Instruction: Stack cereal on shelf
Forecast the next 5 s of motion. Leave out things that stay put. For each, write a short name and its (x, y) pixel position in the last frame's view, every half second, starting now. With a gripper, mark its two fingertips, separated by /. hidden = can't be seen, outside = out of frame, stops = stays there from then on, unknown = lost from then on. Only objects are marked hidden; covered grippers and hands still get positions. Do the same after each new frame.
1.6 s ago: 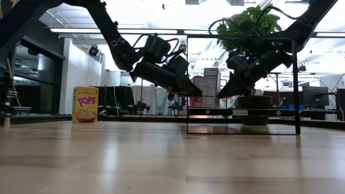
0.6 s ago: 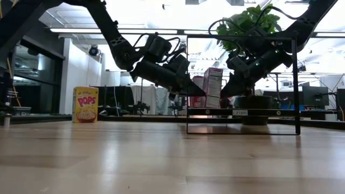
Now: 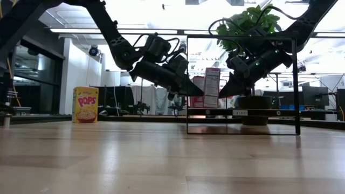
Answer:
yellow Pops cereal box: (85, 105) (85, 105) (85, 105) (85, 105) (85, 105) (85, 105) (85, 105) (85, 105) (85, 105) (85, 105) (95, 92)
robot's left gripper: (204, 94)/(204, 94) (205, 94)/(205, 94) (203, 96)/(206, 92) (195, 96)/(198, 91) (185, 85)/(186, 79) (156, 64)/(158, 60) (118, 73)/(124, 73) (89, 81)/(98, 82) (85, 88)/(93, 88) (82, 101)/(90, 101) (84, 102)/(87, 102)
robot's right gripper: (217, 97)/(217, 97) (218, 98)/(218, 98) (218, 98)/(218, 98) (217, 98)/(217, 98) (226, 96)/(226, 96) (234, 95)/(234, 95) (233, 95)/(233, 95) (233, 95)/(233, 95) (233, 95)/(233, 95) (233, 95)/(233, 95) (223, 83)/(223, 83)

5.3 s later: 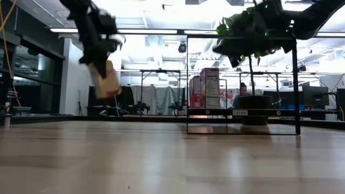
yellow Pops cereal box: (105, 79) (140, 38) (160, 26) (167, 26) (180, 24) (209, 26) (225, 23) (214, 22) (212, 22) stops
robot's left gripper: (101, 80)/(104, 78) (139, 38)/(140, 35) (160, 29)/(160, 27) (165, 29)/(165, 26) (153, 24)/(153, 19) (156, 34)/(156, 28) (165, 29)/(165, 21) (196, 29)/(198, 21) stops
robot's right gripper: (213, 50)/(213, 50) (192, 22)/(191, 32) (173, 26)/(172, 36) (172, 32)/(172, 38) (183, 25)/(182, 31) (227, 41)/(223, 47) (232, 28)/(229, 35) (216, 30)/(215, 35) (213, 33)/(212, 38) (215, 29)/(213, 34) (214, 31)/(212, 36)

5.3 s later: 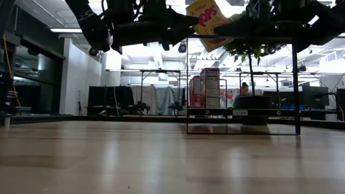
yellow Pops cereal box: (210, 24) (211, 25) (211, 26) (210, 27) (209, 27) (201, 45) (193, 70) (202, 77) (194, 81) stops
robot's left gripper: (196, 29)/(199, 21) (195, 36)/(200, 26) (196, 35)/(201, 26) (203, 22)/(206, 12) (203, 25)/(205, 20) (184, 40)/(183, 37) (191, 65)/(191, 63) (208, 67)/(208, 65) (212, 61)/(212, 57) (211, 62)/(212, 58) (199, 36)/(198, 32)
robot's right gripper: (214, 31)/(212, 36) (214, 34)/(212, 39) (216, 31)/(213, 36) (218, 29)/(214, 35) (216, 33)/(213, 41) (232, 25)/(227, 36) (234, 24)/(230, 35) stops

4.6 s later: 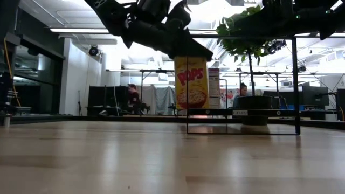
yellow Pops cereal box: (192, 82) (192, 82) (192, 82) (193, 82) (193, 82) (196, 81) (200, 81) (200, 82) (202, 82) (205, 82) (208, 82)
robot's left gripper: (211, 59)/(212, 55) (191, 32)/(190, 28) (150, 56)/(150, 56) (176, 97)/(176, 97) (183, 99)/(183, 99) (183, 99)/(183, 99) (194, 86)/(194, 86) (190, 91)/(190, 91) (193, 87)/(193, 87) (198, 92)/(198, 92) (201, 90)/(201, 90)
robot's right gripper: (234, 25)/(230, 36) (234, 28)/(230, 38) (233, 28)/(230, 38) (232, 31)/(230, 39) (232, 32)/(230, 41) stops

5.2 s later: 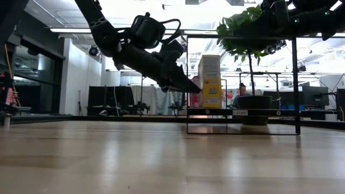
robot's left gripper: (200, 91)/(200, 91) (201, 90)/(201, 90) (204, 94)/(204, 94) (185, 71)/(185, 71) (167, 39)/(167, 39) (171, 31)/(171, 31) (171, 27)/(171, 27) (171, 28)/(171, 28) (171, 29)/(171, 29) (171, 30)/(171, 30) (170, 35)/(170, 35)
robot's right gripper: (233, 34)/(230, 43) (233, 34)/(230, 43) (233, 34)/(230, 43) (234, 27)/(233, 37) (290, 24)/(290, 46) outside outside outside outside outside (254, 41)/(257, 41)

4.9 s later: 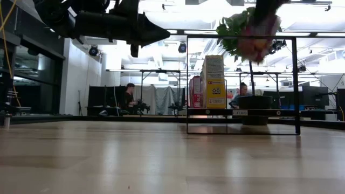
purple Raisin Bran cereal box: (258, 38) (244, 78) (240, 86) (238, 88) (236, 89) stops
robot's right gripper: (255, 25)/(257, 26) (239, 68)/(243, 70) (235, 75)/(239, 77) (230, 73)/(238, 78) (225, 71)/(236, 76) (233, 58)/(242, 63) (255, 81)/(256, 81) (246, 90)/(246, 90) (242, 88)/(242, 88) (240, 87)/(240, 87) (252, 70)/(252, 70)

